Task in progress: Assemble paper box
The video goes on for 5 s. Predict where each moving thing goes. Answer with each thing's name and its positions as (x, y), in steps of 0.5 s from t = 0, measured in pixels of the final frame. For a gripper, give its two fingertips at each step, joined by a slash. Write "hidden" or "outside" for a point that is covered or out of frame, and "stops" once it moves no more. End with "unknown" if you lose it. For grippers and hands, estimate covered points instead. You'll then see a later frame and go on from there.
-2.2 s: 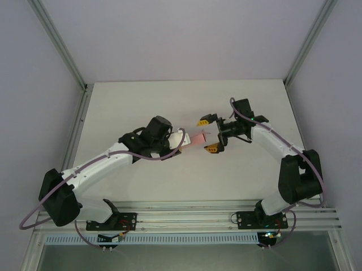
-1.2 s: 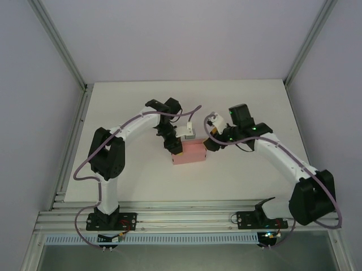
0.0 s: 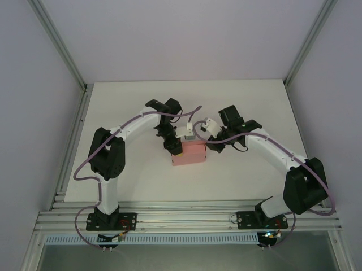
pink paper box: (189, 153) (189, 153) (189, 152) (188, 153) (187, 154) (182, 159) (184, 159) stops
robot's left gripper: (181, 148)/(182, 153) (181, 148)/(182, 152) (181, 147)/(182, 152) (181, 148)/(182, 152) (181, 146)/(182, 152) (180, 119)/(188, 134) (149, 133)/(162, 140) (162, 147)/(168, 151) (168, 151)/(171, 154) (170, 151)/(170, 151) (170, 148)/(170, 148)
robot's right gripper: (208, 142)/(209, 140) (208, 142)/(208, 142) (206, 141)/(206, 141) (205, 142)/(205, 142) (205, 142)/(205, 142) (200, 146)/(200, 146) (203, 146)/(203, 146) (205, 146)/(205, 146) (205, 147)/(205, 147) stops

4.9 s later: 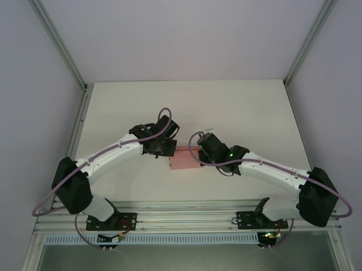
pink paper box: (186, 158) (185, 158) (186, 158) (186, 159) (186, 160) (185, 162) (181, 164) (181, 165) (181, 164) stops
robot's left gripper: (171, 148)/(171, 148) (170, 148)/(170, 148) (170, 149)/(170, 149) (170, 155)/(170, 155) (170, 158)/(170, 158) (169, 161)/(170, 161) (165, 159)/(176, 160) (148, 158)/(167, 153) (159, 162)/(169, 156) (163, 159)/(170, 155) (164, 159)/(171, 155)
robot's right gripper: (205, 149)/(205, 149) (204, 149)/(204, 149) (204, 151)/(204, 151) (204, 153)/(204, 153) (204, 154)/(204, 154) (202, 154)/(202, 154) (198, 156)/(198, 156) (197, 156)/(197, 156) (196, 156)/(198, 156) (192, 168)/(204, 163) (197, 153)/(208, 153)

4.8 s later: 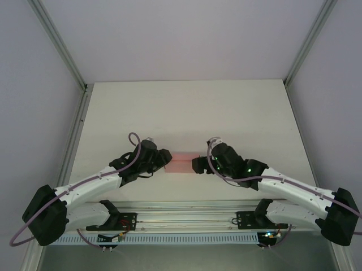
pink paper box: (182, 163) (182, 161) (183, 160) (183, 159) (185, 158) (186, 158) (193, 143) (202, 126) (207, 125) stops
robot's left gripper: (164, 159)/(171, 155) (165, 159)/(170, 157) (165, 158)/(169, 156) (166, 157)/(169, 155) (169, 154)/(171, 153) (171, 152)/(173, 152) (164, 144)/(179, 142) (135, 135)/(156, 132) (126, 143)/(147, 138) (105, 137)/(125, 129) (104, 142)/(123, 137)
robot's right gripper: (195, 159)/(212, 155) (197, 158)/(202, 158) (199, 157)/(200, 157) (197, 154)/(202, 156) (188, 150)/(200, 136) (189, 162)/(191, 148) (190, 155)/(192, 147) (207, 123)/(212, 115) (197, 138)/(206, 122) (227, 121)/(247, 119) (239, 133)/(257, 135)

